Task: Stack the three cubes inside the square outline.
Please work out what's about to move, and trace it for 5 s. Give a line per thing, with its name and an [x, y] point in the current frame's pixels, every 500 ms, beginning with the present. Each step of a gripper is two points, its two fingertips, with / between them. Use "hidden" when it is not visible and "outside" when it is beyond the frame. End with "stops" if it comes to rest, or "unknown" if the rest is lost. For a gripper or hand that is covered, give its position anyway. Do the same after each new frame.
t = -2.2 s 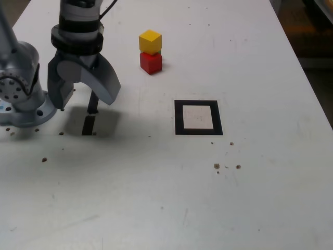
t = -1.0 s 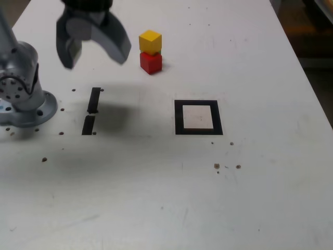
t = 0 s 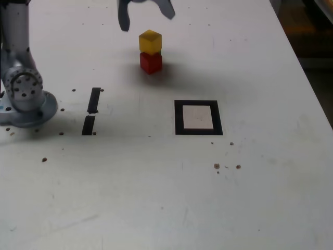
yellow cube: [150, 42] [150, 42] [148, 43] [156, 36] [172, 25] [193, 45] [199, 63] [198, 67] stops
gripper: [167, 32]/[127, 25] [167, 51]/[131, 39] [160, 50]/[140, 43] [152, 48]/[138, 44] [178, 26]/[164, 23] [201, 46]/[187, 48] [204, 64]/[191, 64] [224, 65]/[188, 65] [202, 44]/[163, 46] [169, 50]/[136, 56] [160, 63]/[133, 67]

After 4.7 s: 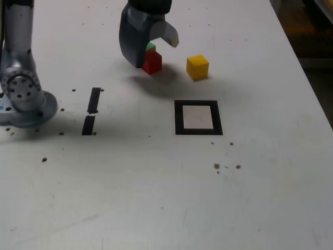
red cube: [151, 62] [151, 62] [149, 56] [148, 51] [186, 78] [197, 92] [200, 101] [202, 110] stops
gripper: [165, 57]/[134, 63] [157, 66]/[136, 70] [151, 67]/[139, 70] [147, 53]/[136, 55] [190, 83]/[176, 83] [201, 102]/[187, 101] [209, 114]/[191, 112] [227, 111]/[184, 106] [223, 64]/[180, 63] [215, 59]/[181, 58] [204, 66]/[182, 67]

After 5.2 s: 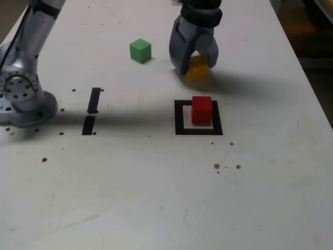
yellow cube: [197, 69] [198, 60] [199, 52] [204, 79] [204, 89] [204, 91] [205, 93] stops
gripper: [203, 71]/[182, 72] [193, 69]/[182, 69] [202, 59]/[188, 57] [206, 85]/[192, 83] [206, 95]/[192, 93] [209, 99]/[194, 97] [224, 104]/[193, 99] [229, 92]/[183, 84] [172, 36]/[131, 34] [153, 43]/[124, 47] [151, 53]/[129, 56]

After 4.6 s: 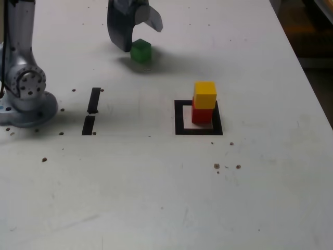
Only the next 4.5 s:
green cube: [140, 51] [141, 51] [142, 48] [159, 29] [181, 31] [195, 51] [206, 71] [209, 76] [213, 79] [214, 80]
gripper: [151, 45]/[124, 49] [146, 56]/[130, 58] [141, 56]/[133, 57] [159, 30]/[148, 30] [184, 42]/[172, 41] [204, 63]/[191, 61] [207, 77]/[194, 74] [211, 84]/[194, 80] [240, 88]/[194, 77] [226, 69]/[176, 60]

